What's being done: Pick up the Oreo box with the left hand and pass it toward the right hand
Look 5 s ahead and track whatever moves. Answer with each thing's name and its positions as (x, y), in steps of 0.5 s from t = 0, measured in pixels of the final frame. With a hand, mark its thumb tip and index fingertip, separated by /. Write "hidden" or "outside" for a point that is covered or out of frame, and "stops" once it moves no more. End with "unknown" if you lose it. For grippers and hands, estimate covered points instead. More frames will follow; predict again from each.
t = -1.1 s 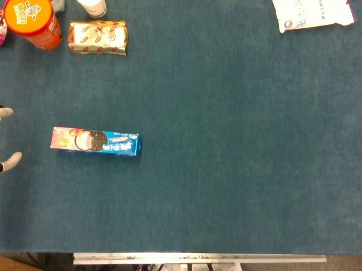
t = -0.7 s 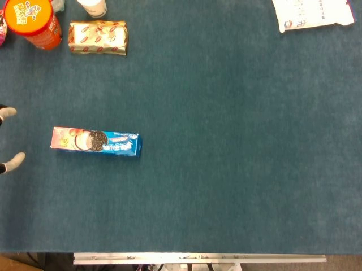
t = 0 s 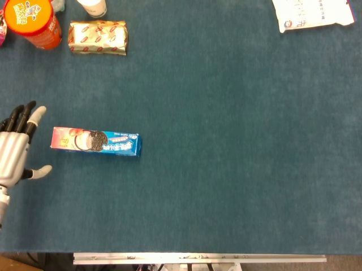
blue and pink Oreo box: (96, 142) (96, 142) (96, 142) (96, 142) (96, 142) (97, 144) (98, 143) (100, 141) (103, 139) (106, 137) (110, 132)
left robot hand: (50, 167)/(45, 108) (58, 168)/(64, 111) (64, 167)/(74, 117) (69, 165)/(79, 122) (68, 160)/(74, 125) (67, 156)/(72, 129) (69, 155)/(72, 130) (72, 155)/(72, 129) (77, 154)/(75, 129) (82, 152)/(77, 128) (87, 148)/(81, 122)

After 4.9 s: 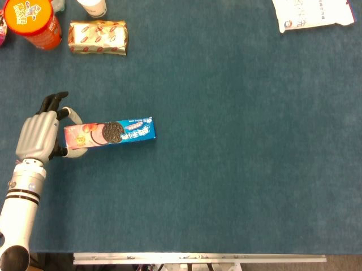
blue and pink Oreo box: (110, 133) (106, 124) (99, 119) (111, 116) (128, 119) (150, 122) (170, 124) (194, 125) (214, 129) (222, 133) (225, 137)
left robot hand: (87, 149)/(81, 124) (90, 139)/(84, 112) (97, 132)/(90, 105) (110, 130)/(104, 102) (126, 134)/(121, 104) (147, 138)/(145, 108) (168, 139)/(167, 108) (191, 141)/(191, 109) (210, 146)/(212, 113) (217, 149)/(219, 117) (221, 153)/(223, 121)
right robot hand: outside outside outside outside (358, 140)/(361, 89) (335, 141)/(343, 90) (307, 142)/(314, 88) (281, 142)/(287, 89) (257, 144)/(263, 91) (240, 150)/(246, 95) (228, 153)/(234, 98)

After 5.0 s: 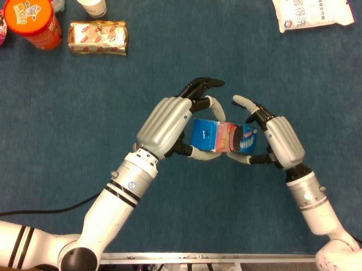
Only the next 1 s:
right robot hand: (228, 153)/(234, 98) (235, 154)/(234, 123) (236, 154)/(235, 122)

